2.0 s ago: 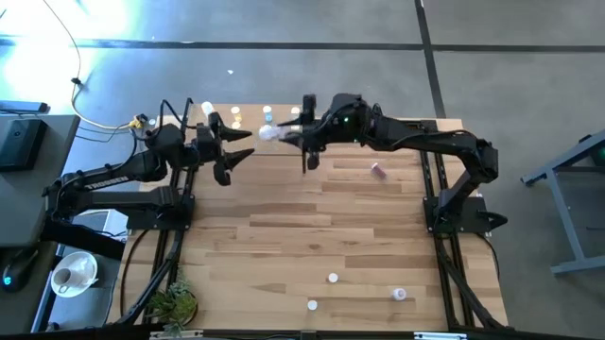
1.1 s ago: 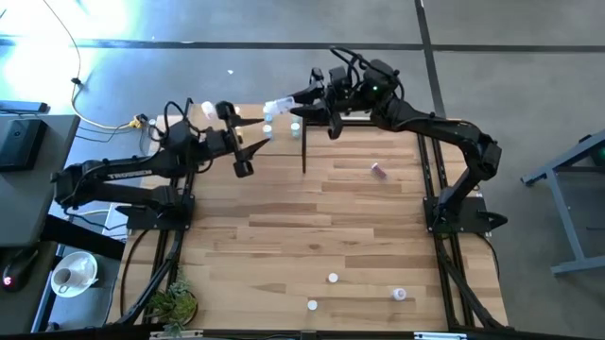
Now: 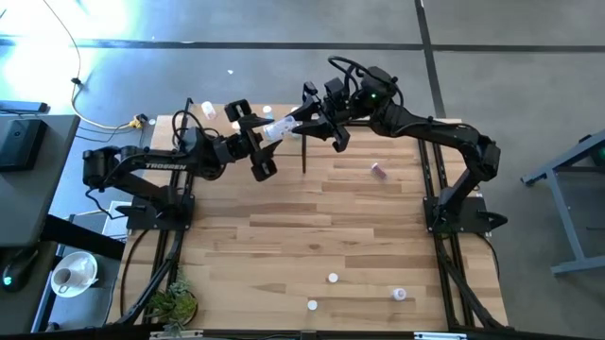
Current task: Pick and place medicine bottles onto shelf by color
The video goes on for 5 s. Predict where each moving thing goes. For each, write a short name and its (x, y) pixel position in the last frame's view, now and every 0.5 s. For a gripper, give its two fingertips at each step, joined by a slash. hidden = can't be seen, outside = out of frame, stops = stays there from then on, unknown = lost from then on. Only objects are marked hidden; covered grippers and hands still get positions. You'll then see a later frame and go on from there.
large white medicine bottle: (280, 127) (280, 127) (280, 127) (279, 127) (282, 121) (278, 109) (249, 110) (211, 122) (205, 125) (209, 121) (211, 119)
robot's left gripper: (273, 122)/(281, 139) (271, 122)/(278, 139) (273, 120)/(280, 138) (274, 123)/(279, 134) (280, 117)/(285, 128) (283, 101)/(290, 110) (247, 99)/(255, 105) (207, 116)/(216, 117) (199, 123)/(208, 123) stops
robot's right gripper: (293, 128)/(288, 120) (293, 129)/(288, 121) (293, 129)/(288, 121) (293, 128)/(288, 120) (294, 126)/(287, 113) (307, 95)/(301, 84) stops

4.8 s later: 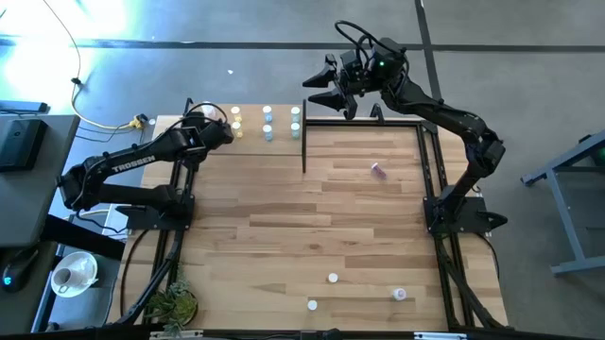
robot's left gripper: (198, 126)/(206, 126) (204, 124)/(213, 124) (204, 124)/(213, 124) (200, 123)/(213, 122) (201, 122)/(211, 122) (202, 119)/(212, 119) (201, 123)/(211, 123) (198, 122)/(211, 122) (198, 118)/(212, 118) (204, 108)/(218, 111) (247, 132)/(254, 142)
robot's right gripper: (309, 97)/(304, 85) (309, 97)/(304, 85) (309, 98)/(304, 85) (309, 98)/(304, 86) (309, 98)/(304, 86) (309, 98)/(304, 86) (309, 98)/(304, 86) (309, 99)/(304, 87) (311, 102)/(304, 90) (319, 105)/(313, 93) (327, 129)/(322, 119)

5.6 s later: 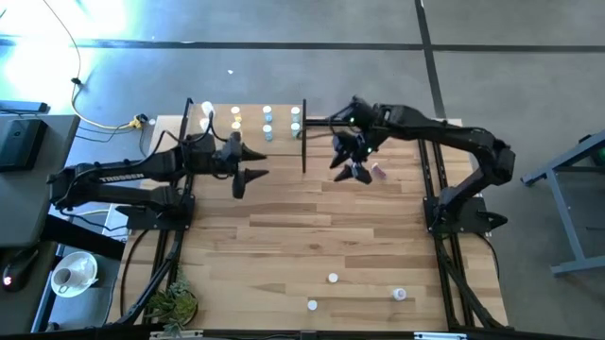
robot's left gripper: (267, 158)/(268, 171) (268, 176)/(265, 190) (267, 182)/(263, 195) (268, 180)/(264, 195) (268, 181)/(263, 195) (267, 182)/(263, 196) (267, 182)/(262, 197) (266, 184)/(261, 198) (256, 200)/(253, 211) (261, 199)/(259, 211) (261, 199)/(259, 211)
robot's right gripper: (335, 181)/(331, 170) (329, 214)/(326, 203) (330, 217)/(335, 205) (347, 206)/(357, 197) (366, 173)/(378, 166) (370, 174)/(381, 167) (373, 166)/(384, 160) (368, 166)/(379, 160) (367, 166)/(377, 159) (369, 167)/(379, 160) (370, 173)/(380, 166)

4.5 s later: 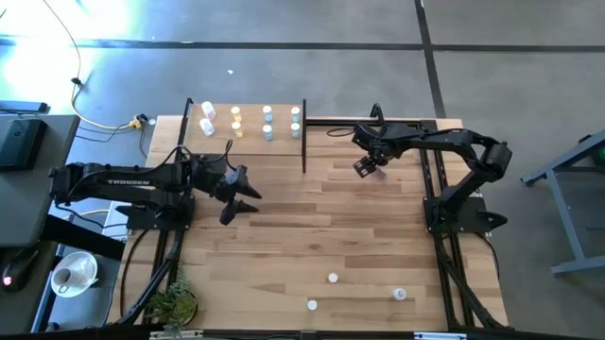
small purple bottle with white cap: (378, 171) (378, 171) hidden hidden hidden (325, 175) (311, 169) (290, 166) (270, 162) (256, 154) (262, 146)
robot's left gripper: (261, 199)/(259, 211) (261, 199)/(259, 211) (261, 199)/(259, 211) (261, 199)/(259, 211) (263, 197)/(261, 210) (266, 193)/(265, 206) (266, 186)/(268, 200) (263, 190)/(264, 204) (259, 203)/(258, 217) stops
robot's right gripper: (369, 167)/(379, 160) (370, 173)/(380, 166) (371, 176)/(379, 171) (372, 175)/(376, 172) (356, 175)/(360, 172) (325, 178)/(328, 175) (305, 171)/(307, 166) (285, 168)/(287, 163) (265, 160)/(268, 155) (253, 152)/(256, 148) (258, 145)/(262, 141)

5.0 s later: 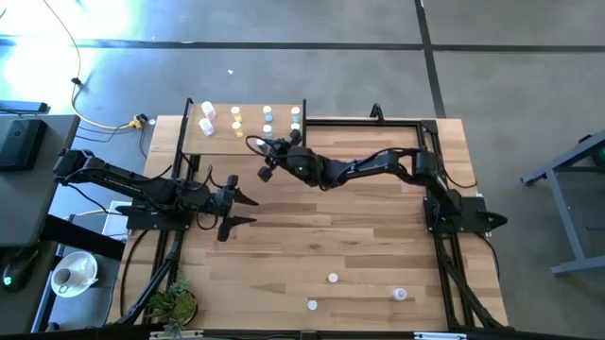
robot's right gripper: (258, 145)/(262, 141) (259, 145)/(263, 141) (260, 145)/(266, 139) (260, 145)/(266, 138) (262, 143)/(268, 137) (260, 144)/(268, 137) (260, 147)/(269, 137) (262, 148)/(272, 139) (264, 150)/(274, 141) (268, 157)/(279, 148) (290, 155)/(301, 145)

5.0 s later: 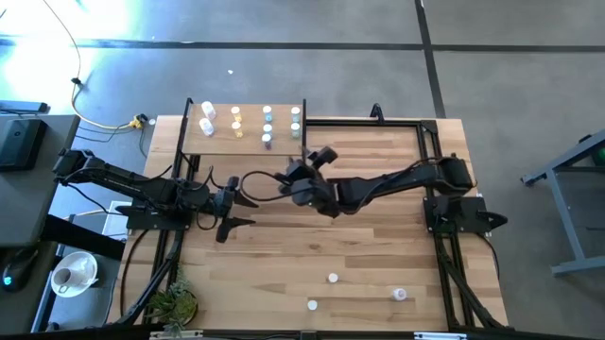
robot's right gripper: (290, 155)/(301, 145) (323, 142)/(335, 131) (362, 153)/(375, 143) (365, 179)/(377, 168) (358, 192)/(370, 182) (356, 193)/(367, 182) (374, 183)/(385, 174) (375, 187)/(387, 180) (365, 191)/(376, 183) (349, 210)/(357, 199) (334, 229)/(338, 216)

